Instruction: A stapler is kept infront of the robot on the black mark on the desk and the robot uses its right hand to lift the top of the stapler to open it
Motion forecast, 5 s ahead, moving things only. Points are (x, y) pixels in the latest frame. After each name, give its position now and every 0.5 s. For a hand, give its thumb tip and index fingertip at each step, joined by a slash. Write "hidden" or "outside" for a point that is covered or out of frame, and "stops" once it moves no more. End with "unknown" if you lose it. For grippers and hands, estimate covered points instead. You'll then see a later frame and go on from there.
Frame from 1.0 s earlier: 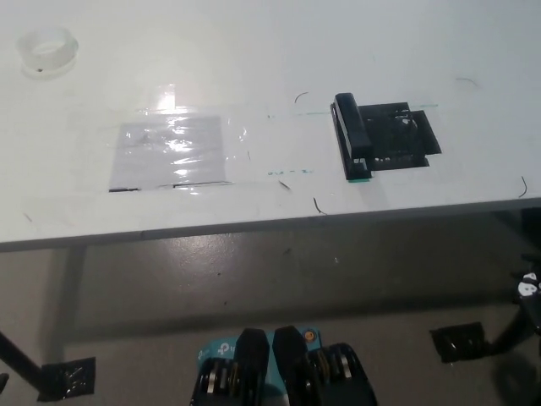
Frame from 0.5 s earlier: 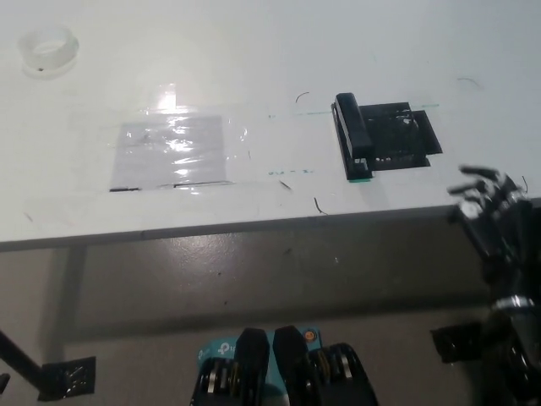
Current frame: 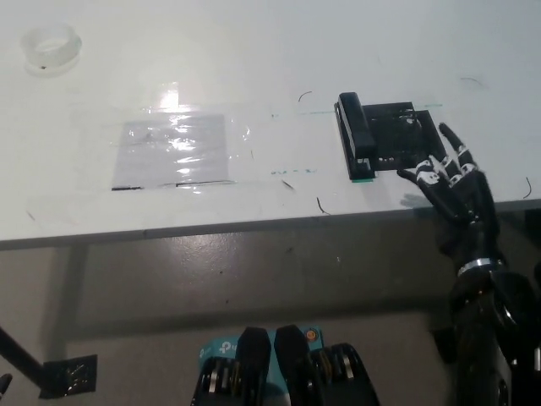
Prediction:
black stapler: (356, 136) (356, 136) (356, 136) (356, 136) (356, 136) (354, 134) (352, 128) (353, 118) (354, 105) stops
right robot hand: (400, 173)/(442, 126) (395, 167)/(425, 158) (378, 156)/(398, 163) (369, 148)/(385, 158) (364, 156)/(381, 164) (358, 130)/(372, 137) (355, 86)/(361, 90) (355, 61)/(351, 56) (355, 30)/(346, 24) (355, 38)/(346, 38) (354, 44)/(346, 47)

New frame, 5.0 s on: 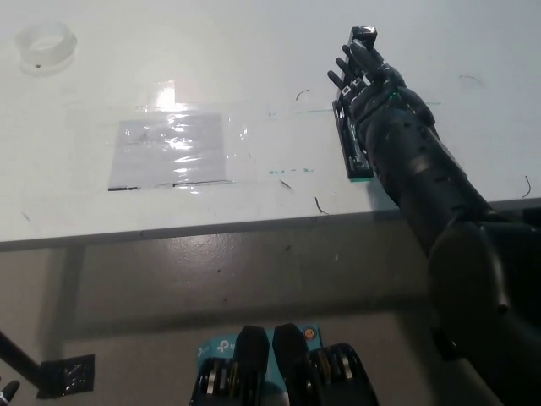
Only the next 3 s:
black stapler: (355, 104) (359, 114) (361, 134) (357, 136) stops
right robot hand: (354, 44)/(346, 47) (366, 78)/(386, 82) (374, 162)/(395, 164) (435, 193)/(453, 178) (522, 238)/(511, 219) (512, 293)/(524, 282) (517, 276)/(531, 263)
left robot hand: (16, 384)/(0, 398) (17, 381)/(0, 397) (17, 382)/(0, 398) (13, 379)/(0, 394) (14, 373)/(0, 376) stops

